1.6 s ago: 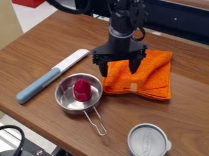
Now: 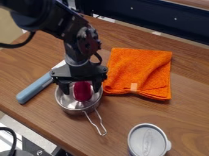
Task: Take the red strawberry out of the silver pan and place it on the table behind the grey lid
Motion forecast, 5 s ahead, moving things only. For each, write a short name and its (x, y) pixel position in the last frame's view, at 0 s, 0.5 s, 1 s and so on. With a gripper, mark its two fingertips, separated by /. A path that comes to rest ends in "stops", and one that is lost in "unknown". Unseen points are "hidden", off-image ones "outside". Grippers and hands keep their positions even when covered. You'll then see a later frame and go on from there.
red strawberry: (82, 90) (81, 88) (81, 86) (81, 83) (80, 86) (77, 78) (87, 71) (112, 78) (148, 99) (162, 109) (163, 117)
silver pan: (80, 95) (79, 93) (79, 90) (79, 88) (78, 90) (75, 94) stops
black robot gripper: (67, 94)/(96, 92) (67, 94)/(96, 91) (67, 94)/(95, 91) (69, 93)/(95, 90) (73, 95)/(91, 91) (67, 87)/(90, 82) (76, 82)/(99, 75) (102, 88)/(124, 81) (137, 109)/(161, 102) (151, 118)/(177, 112) (149, 120)/(180, 114)

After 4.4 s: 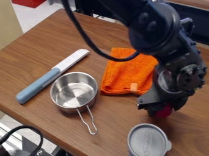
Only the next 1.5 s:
red strawberry: (162, 107) (163, 117) (163, 119) (163, 119)
black robot gripper: (151, 116)/(176, 110) (150, 122)/(180, 116) (148, 113)/(178, 106) (141, 102)/(172, 98)

